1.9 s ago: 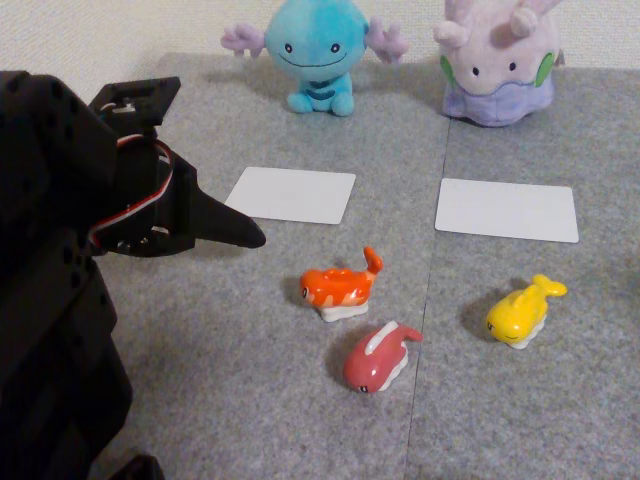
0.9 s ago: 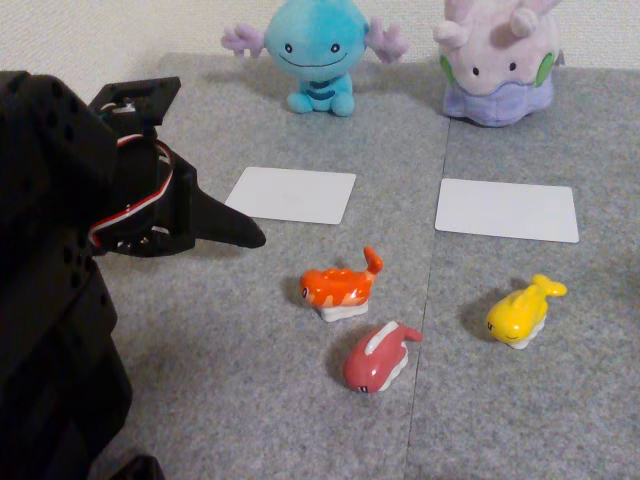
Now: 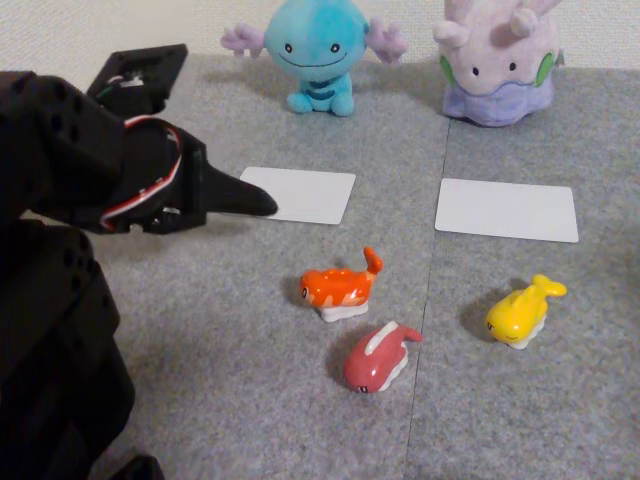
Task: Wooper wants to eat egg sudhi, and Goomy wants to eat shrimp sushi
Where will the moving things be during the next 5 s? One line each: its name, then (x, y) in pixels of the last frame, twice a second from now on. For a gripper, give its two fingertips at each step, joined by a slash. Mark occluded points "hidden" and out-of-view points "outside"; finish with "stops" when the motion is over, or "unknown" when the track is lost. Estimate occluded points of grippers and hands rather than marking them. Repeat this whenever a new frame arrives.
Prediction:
yellow fish sushi figurine: (522, 312) (522, 312) (522, 312) (522, 312) (522, 312) (522, 312) (504, 278) (458, 192) (360, 83) (296, 94) (264, 115)
gripper: (181, 225)/(256, 218) (164, 69)/(248, 58) (358, 108)/(445, 111) (414, 223)/(505, 242) (452, 300)/(540, 332) (462, 316)/(522, 340) (489, 322)/(502, 327) (469, 282)/(473, 283) (351, 103)/(355, 104) (234, 64)/(238, 64) (258, 157)/(262, 157)

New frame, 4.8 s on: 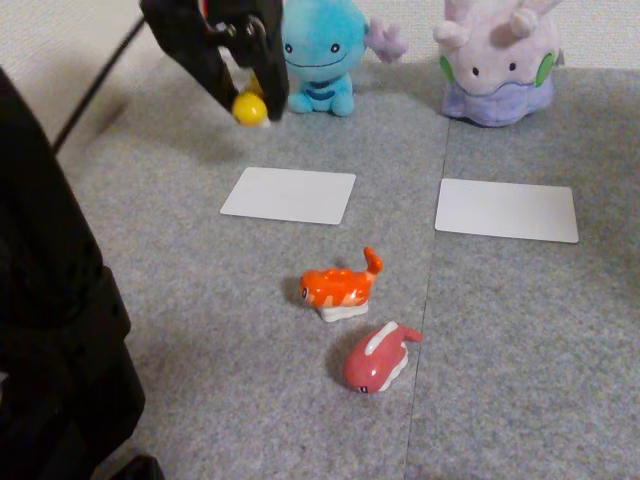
yellow fish sushi figurine: (257, 100) (274, 139) (291, 177) (297, 185) (298, 185) (298, 185) (298, 185) (298, 185) hidden hidden hidden
gripper: (252, 120)/(256, 120) (259, 194)/(262, 194) (291, 204)/(295, 205) (292, 203)/(353, 208) (242, 106)/(314, 105) (243, 61)/(329, 64) (284, 164)/(368, 182) (304, 225)/(373, 257) (300, 235)/(360, 272) (293, 231)/(351, 268) (294, 251)/(351, 289)

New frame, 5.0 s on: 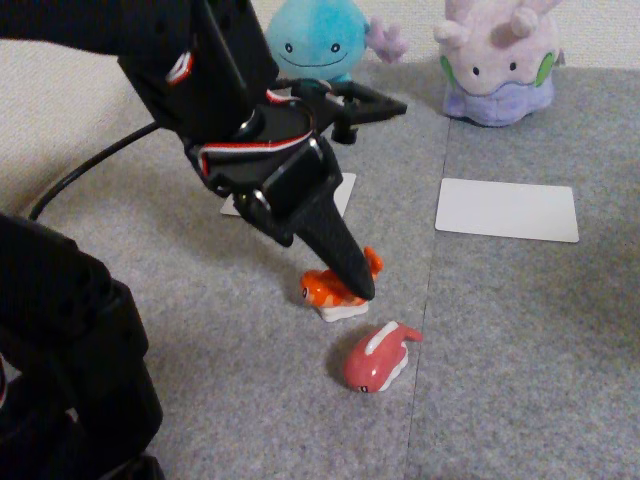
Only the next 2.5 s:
orange fish sushi figurine: (340, 288) (335, 279) (330, 270) (338, 215) (367, 94) (384, 21)
gripper: (294, 251)/(351, 289) (292, 293)/(347, 331) (306, 290)/(309, 293) (313, 263)/(316, 266) (341, 94)/(345, 95) (434, 76)/(439, 76)

